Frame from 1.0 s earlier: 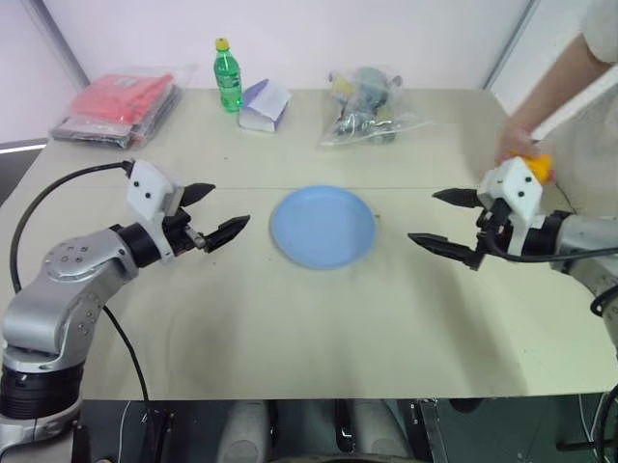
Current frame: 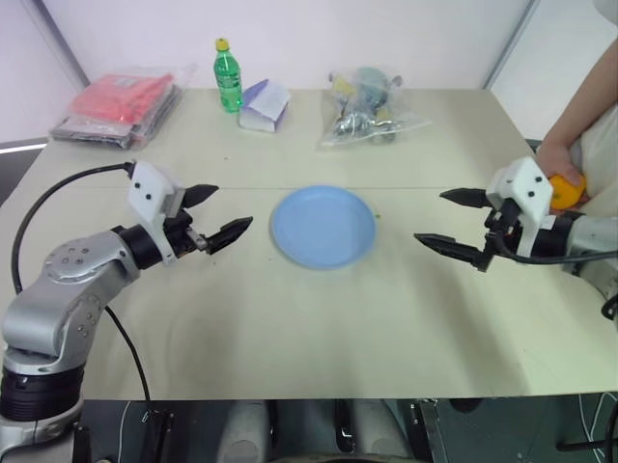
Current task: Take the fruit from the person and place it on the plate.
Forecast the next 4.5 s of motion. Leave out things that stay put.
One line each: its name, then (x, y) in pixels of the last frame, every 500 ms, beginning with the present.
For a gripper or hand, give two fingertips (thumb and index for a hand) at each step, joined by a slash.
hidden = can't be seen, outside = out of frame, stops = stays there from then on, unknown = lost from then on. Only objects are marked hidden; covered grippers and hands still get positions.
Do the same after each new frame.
orange fruit: (565, 190) (488, 165) (366, 131) (358, 138) (363, 137) (364, 138) (359, 151) (347, 183) (332, 211) (320, 220)
left gripper: (219, 187)/(253, 217) (219, 185)/(254, 215) (222, 182)/(257, 213) (227, 179)/(261, 211) (228, 177)/(262, 209) (228, 174)/(262, 206) (225, 176)/(260, 207) (220, 183)/(255, 215) (214, 197)/(249, 228) (207, 219)/(239, 249)
right gripper: (439, 195)/(414, 234) (438, 193)/(413, 233) (431, 181)/(403, 212) (410, 164)/(383, 166) (381, 167)/(369, 132) (368, 166)/(353, 132) (362, 169)/(348, 146) (348, 188)/(336, 187) (335, 204)/(322, 221) (327, 212)/(312, 232)
person's hand: (578, 182)/(543, 193) (507, 158)/(466, 174) (391, 127)/(344, 150) (382, 132)/(337, 158) (389, 129)/(343, 159) (390, 133)/(344, 160) (405, 138)/(365, 159) (444, 150)/(419, 154) (487, 160)/(476, 154) (498, 171)/(480, 162)

